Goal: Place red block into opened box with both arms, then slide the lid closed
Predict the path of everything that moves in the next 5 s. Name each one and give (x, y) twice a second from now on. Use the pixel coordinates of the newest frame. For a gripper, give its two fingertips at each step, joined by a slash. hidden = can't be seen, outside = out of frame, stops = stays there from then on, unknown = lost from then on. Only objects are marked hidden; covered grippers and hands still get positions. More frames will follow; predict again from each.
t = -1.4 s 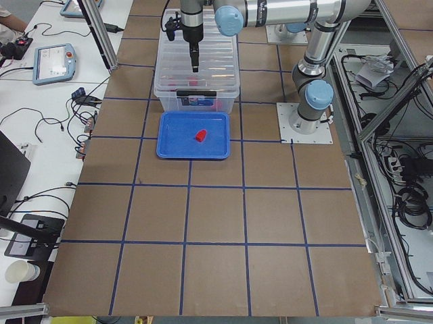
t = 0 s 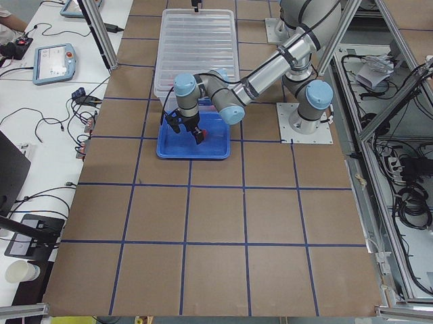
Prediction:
red block: (201, 136) (201, 136) (201, 136) (201, 136) (201, 136) (196, 123) (186, 101) (193, 87) (202, 74) (201, 79) (200, 85)
clear plastic lid: (198, 49) (198, 47) (198, 45) (198, 39) (198, 33) (198, 27) (198, 21) stops
robot's left gripper: (199, 143)/(190, 132) (202, 143)/(192, 132) (204, 143)/(194, 133) (206, 142)/(197, 133) (207, 141)/(198, 133) (199, 138)/(195, 134) (188, 108)/(184, 103) (191, 73)/(190, 68) (199, 78)/(199, 73) (199, 87)/(199, 82) (199, 92)/(199, 87)
robot's right gripper: (197, 13)/(200, 5) (196, 15)/(199, 7) (195, 13)/(198, 5) (194, 8)/outside (194, 3)/outside outside outside outside outside outside outside

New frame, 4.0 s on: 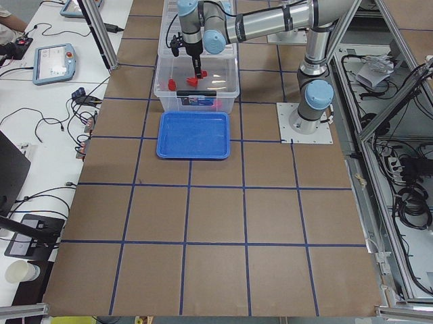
red block: (202, 74) (201, 79) (200, 85) (198, 91) stops
robot's left gripper: (199, 78)/(199, 73) (199, 87)/(199, 82) (199, 92)/(199, 87) (194, 86)/(195, 73) (194, 58)/(194, 45) (197, 47)/(197, 34) stops

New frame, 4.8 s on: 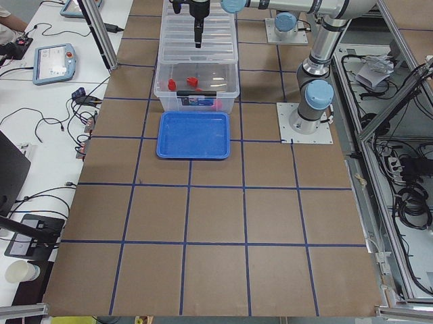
clear plastic lid: (198, 26) (198, 30) (198, 34) (198, 38) (198, 43) (198, 47) stops
robot's right gripper: outside outside (197, 1)/outside (196, 4)/outside (196, 7)/outside (195, 11)/(199, 2) (194, 3)/outside outside outside outside outside

